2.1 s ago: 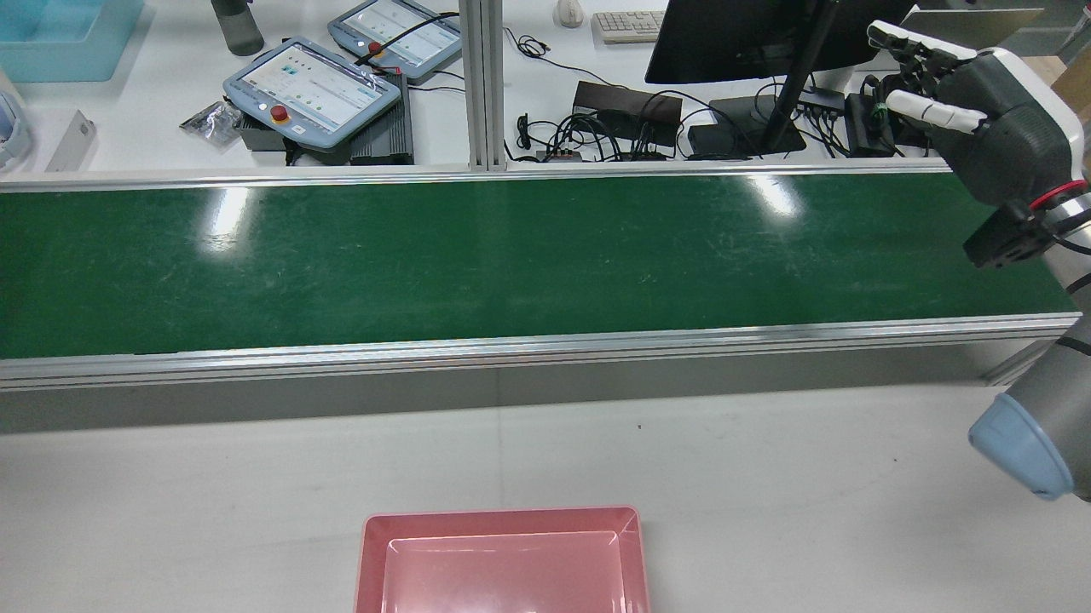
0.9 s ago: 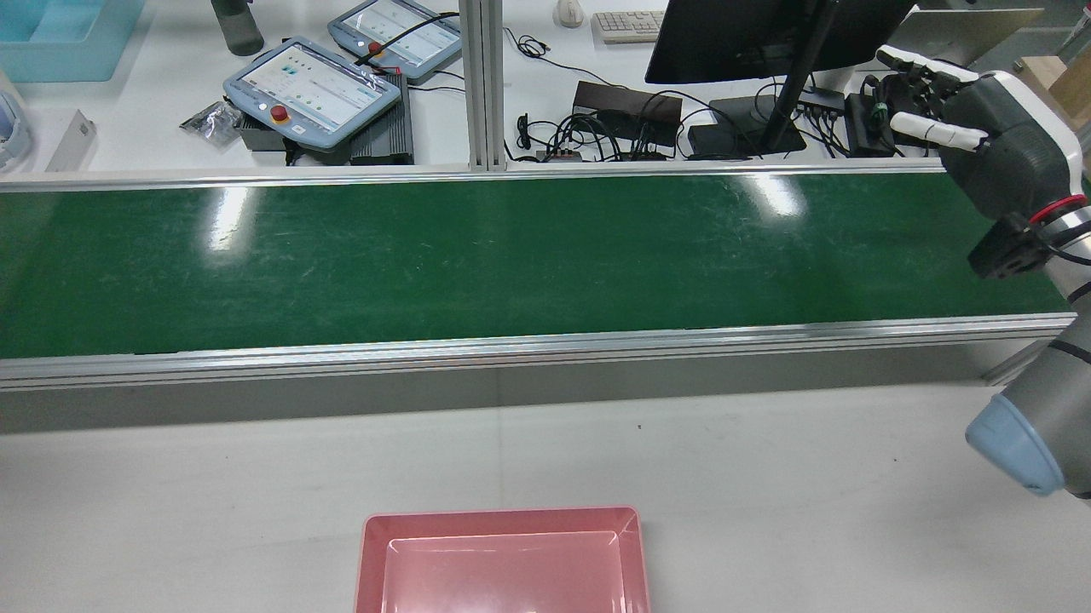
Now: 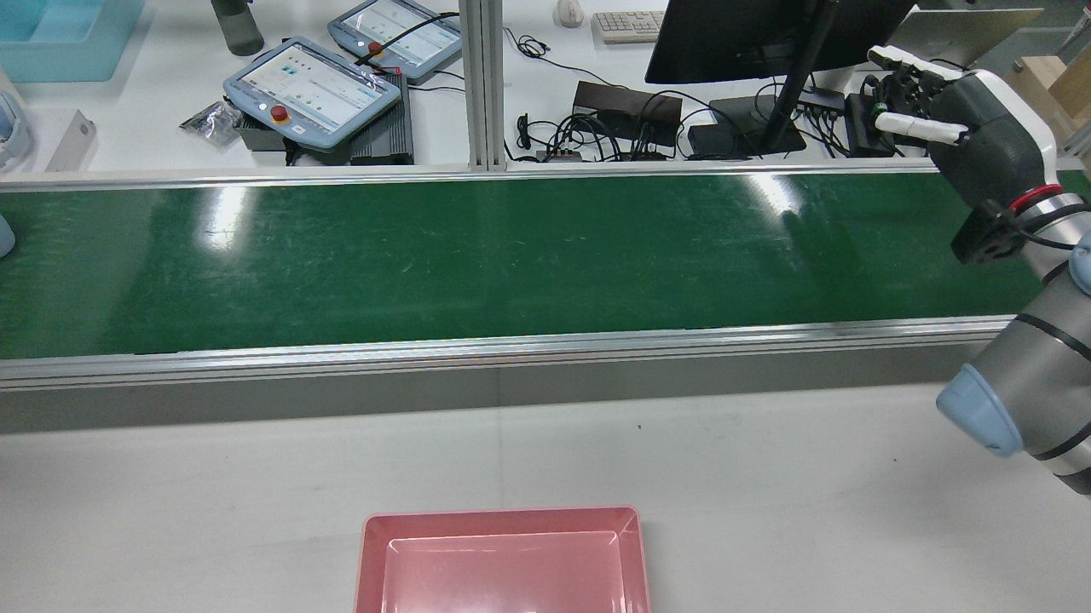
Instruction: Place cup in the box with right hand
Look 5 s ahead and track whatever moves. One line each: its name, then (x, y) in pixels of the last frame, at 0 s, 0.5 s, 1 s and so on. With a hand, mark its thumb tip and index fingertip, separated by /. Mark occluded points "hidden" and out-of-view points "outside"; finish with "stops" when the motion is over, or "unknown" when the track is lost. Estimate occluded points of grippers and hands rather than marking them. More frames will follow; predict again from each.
blue plastic cup: (0, 218) (16, 213) (67, 210) (126, 207) (186, 205) (244, 203) (303, 202) (363, 200) (419, 199) (473, 197) (531, 195)
right robot hand: (878, 121)/(869, 53) (873, 124)/(864, 58) (853, 141)/(845, 75) (847, 146)/(838, 80) (846, 146)/(837, 81) (846, 148)/(835, 83) (842, 153)/(831, 88) (836, 158)/(827, 94) (832, 162)/(822, 98) (822, 173)/(810, 111) (813, 181)/(802, 119)

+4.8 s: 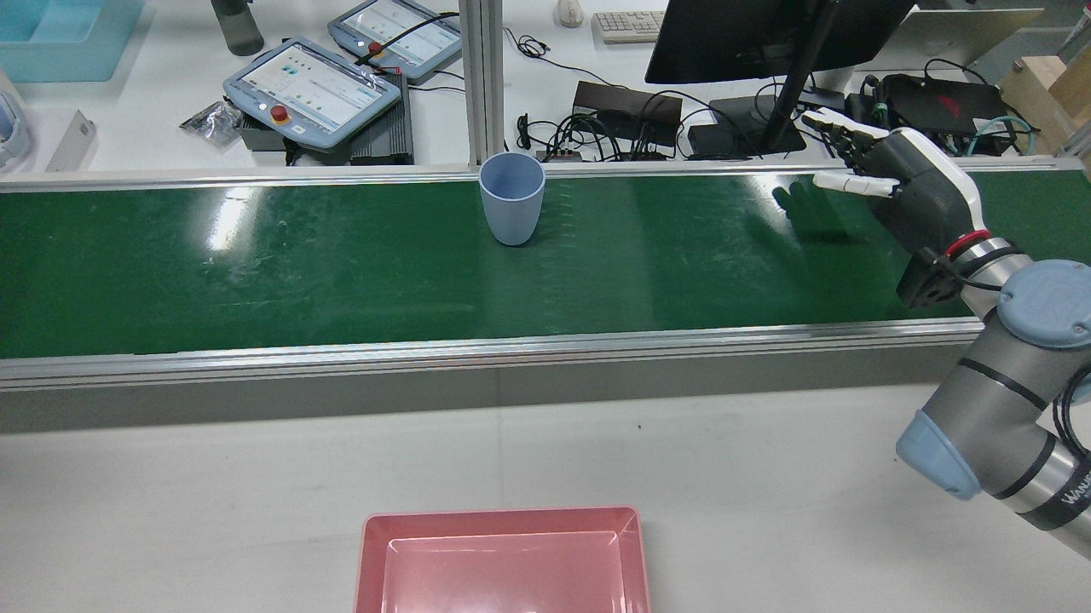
blue plastic cup: (511, 196) (569, 194) (621, 194) (673, 193) (723, 191) (772, 189) (812, 186) (822, 167) (765, 161) (613, 340) (546, 503)
right robot hand: (815, 179)/(803, 118) (810, 186)/(799, 123) (802, 195)/(792, 132) (793, 203)/(784, 140) (786, 207)/(776, 145) (783, 202)/(778, 142) (790, 193)/(787, 146) (787, 170)/(780, 125) (728, 169)/(710, 114) (582, 377)/(543, 298) (514, 554)/(472, 462)

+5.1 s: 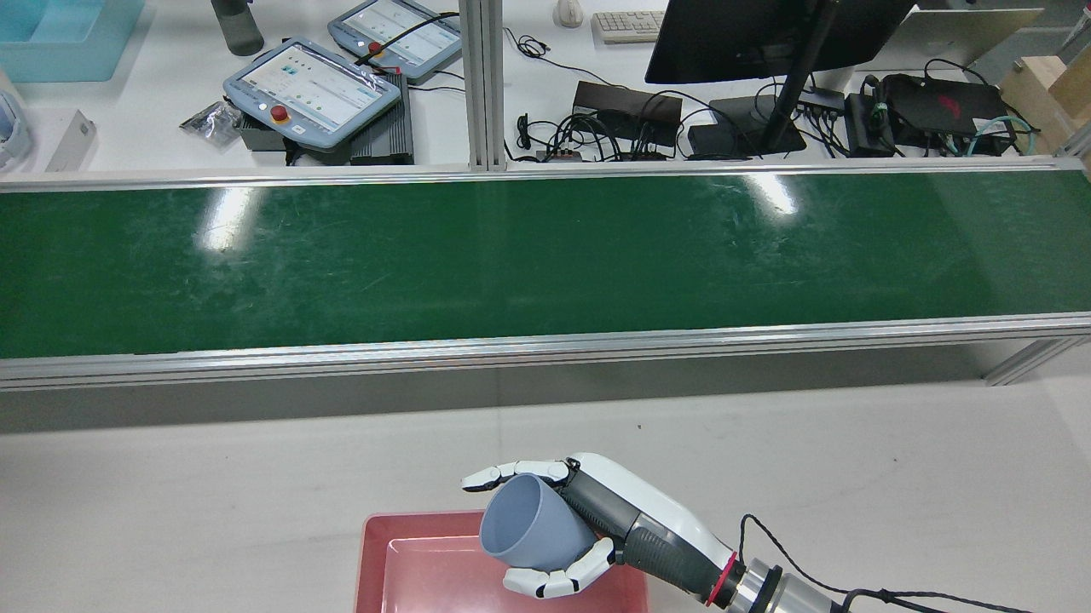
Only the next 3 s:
blue plastic cup: (539, 528) (527, 558) (509, 587) (486, 575) (485, 566) (493, 578) (485, 577)
right robot hand: (506, 581)/(464, 487) (521, 603)/(461, 494) (554, 611)/(460, 488) (547, 581)/(462, 414) (656, 317)/(586, 168) (807, 183)/(771, 74) (876, 140)/(864, 53)

